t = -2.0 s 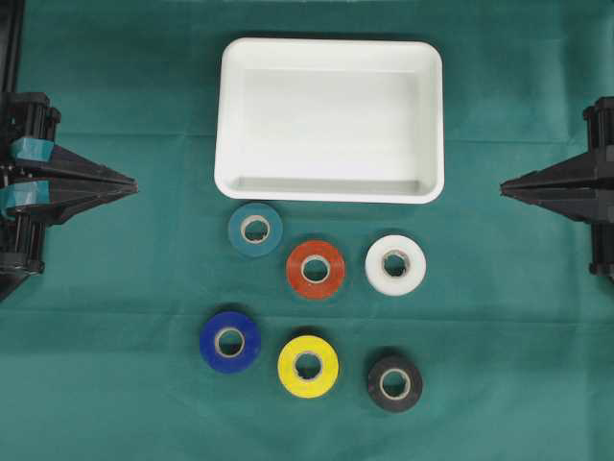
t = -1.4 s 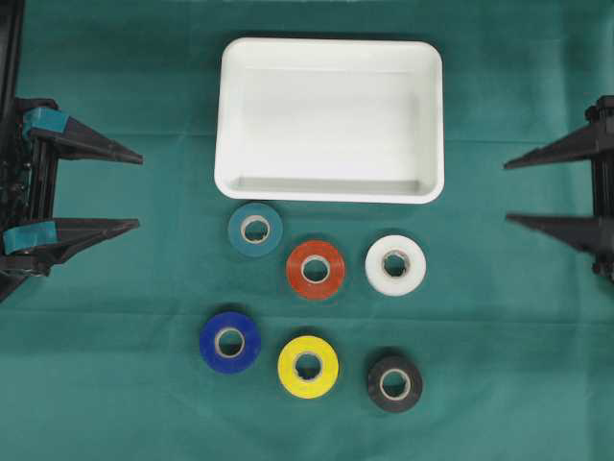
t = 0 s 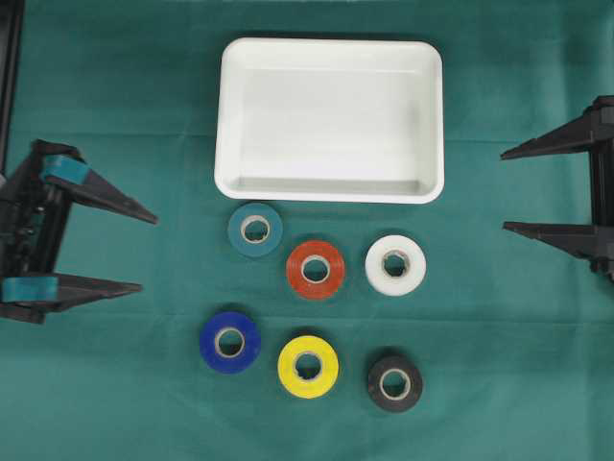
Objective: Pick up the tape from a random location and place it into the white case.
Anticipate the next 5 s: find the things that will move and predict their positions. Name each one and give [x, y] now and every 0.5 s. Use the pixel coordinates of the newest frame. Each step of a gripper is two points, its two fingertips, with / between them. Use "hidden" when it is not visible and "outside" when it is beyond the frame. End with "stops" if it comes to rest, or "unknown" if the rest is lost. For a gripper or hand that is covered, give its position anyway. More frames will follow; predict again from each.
robot's left gripper: [160, 213]/[137, 299] [260, 237]/[241, 322] [363, 269]/[346, 356] [440, 288]/[426, 375] [448, 289]/[435, 375] [448, 297]/[436, 378] [448, 305]/[436, 385] [448, 304]/[436, 385] [449, 305]/[438, 386] [433, 316]/[425, 391] [421, 333]/[413, 403]
robot's right gripper: [511, 233]/[505, 150] [511, 233]/[504, 150] [508, 234]/[501, 152] [507, 234]/[500, 152] [505, 235]/[499, 153] [505, 235]/[499, 153] [504, 236]/[498, 154] [502, 237]/[496, 156] [501, 237]/[495, 156] [500, 237]/[493, 156] [491, 240]/[485, 161]

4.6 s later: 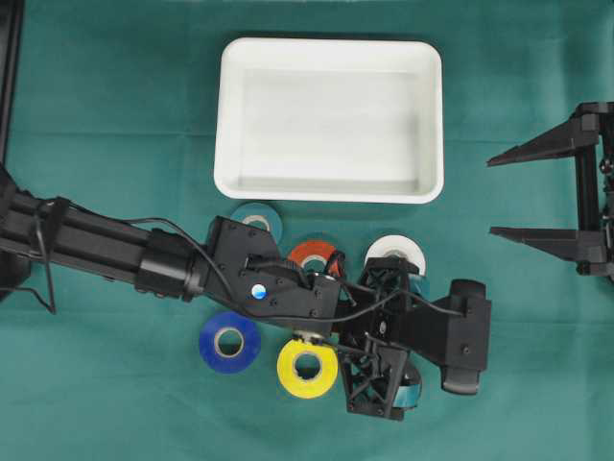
black tape roll: [394, 384] [394, 384] [394, 384] [392, 383] [388, 380] [386, 378] [385, 373] [396, 373] [397, 375] stops
robot's left gripper: [430, 317]/[422, 391] [419, 332]/[411, 401] [406, 325]/[400, 390] [405, 322]/[400, 384] [395, 354]/[394, 367] [394, 352]/[392, 365] [393, 345]/[392, 358] [404, 343]/[403, 358] [409, 340]/[407, 356] stops
robot's right gripper: [498, 238]/[492, 157] [491, 240]/[485, 161] [488, 242]/[482, 163] stops

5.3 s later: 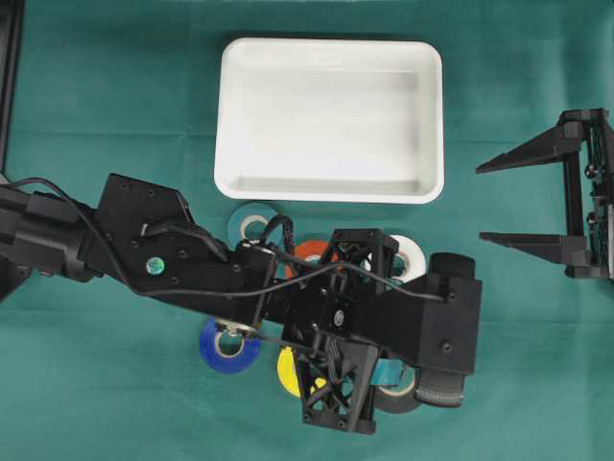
black tape roll: [394, 379] [393, 313] [393, 246] [385, 145] [359, 82] [324, 84] [318, 83] [318, 83] [320, 89] [321, 102] [322, 115]
robot's left gripper: [409, 340]/[407, 358] [409, 339]/[407, 357] [398, 226]/[399, 242] [392, 86]/[396, 101] [365, 53]/[370, 67] [314, 51]/[320, 64] [316, 51]/[321, 64] [315, 51]/[321, 64] [323, 66]/[328, 79] [322, 89]/[327, 100] [319, 96]/[324, 107]

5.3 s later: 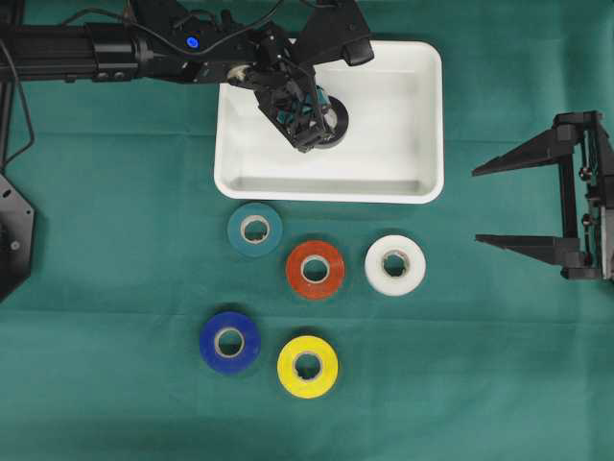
robot's left gripper: [320, 98]/[324, 108] [310, 78]/[334, 127] [302, 72]/[326, 121] [295, 44]/[321, 97] [322, 115]/[338, 174] [313, 134]/[324, 198] [234, 113]/[243, 184] [147, 113]/[153, 188] [125, 140]/[128, 209] stops
robot's right gripper: [482, 244]/[476, 167] [482, 244]/[476, 167] [482, 244]/[476, 167] [482, 244]/[476, 167] [482, 244]/[477, 167] [483, 244]/[477, 167] [483, 243]/[477, 166] [482, 243]/[476, 166] [482, 243]/[476, 166] [481, 244]/[475, 167] [495, 294]/[477, 218]

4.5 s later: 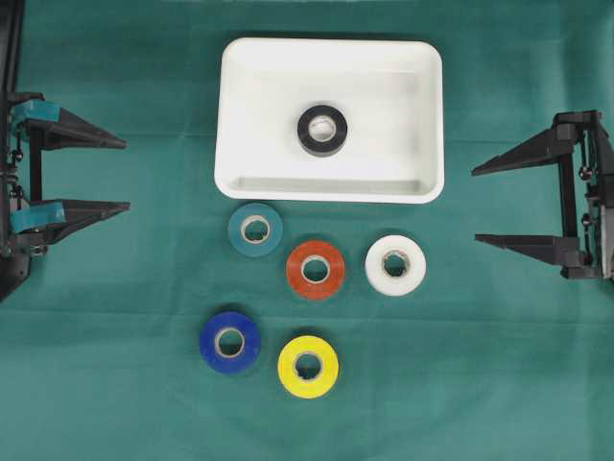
robot's right gripper: [481, 244]/[475, 167] [495, 294]/[477, 217] [492, 299]/[473, 223] [434, 330]/[413, 253] [343, 354]/[324, 276] [299, 373]/[281, 296] [311, 365]/[297, 292] [314, 361]/[301, 290] [314, 361]/[300, 289] [312, 361]/[299, 290] [308, 365]/[295, 298]

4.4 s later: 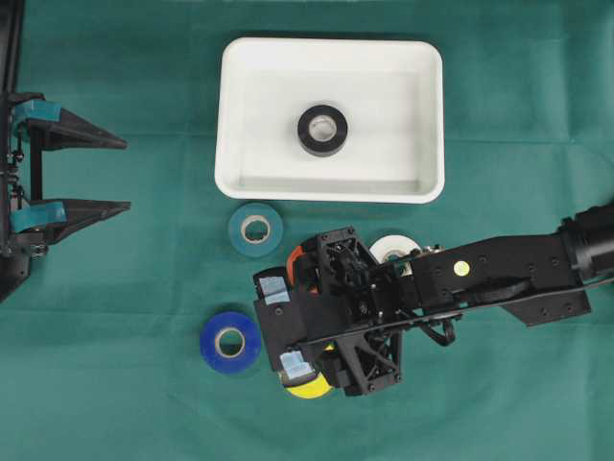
yellow tape roll: [308, 367] [308, 367] [308, 367] [308, 365] [309, 362] [310, 360] [316, 358] [321, 357] [326, 355] [332, 353] [332, 353]
robot's right gripper: [312, 361]/[299, 290] [311, 363]/[298, 295] [305, 372]/[292, 309] [303, 372]/[290, 312] [299, 362]/[291, 323] [297, 354]/[293, 332] [304, 351]/[299, 329] [311, 346]/[306, 321] [320, 341]/[314, 313] stops

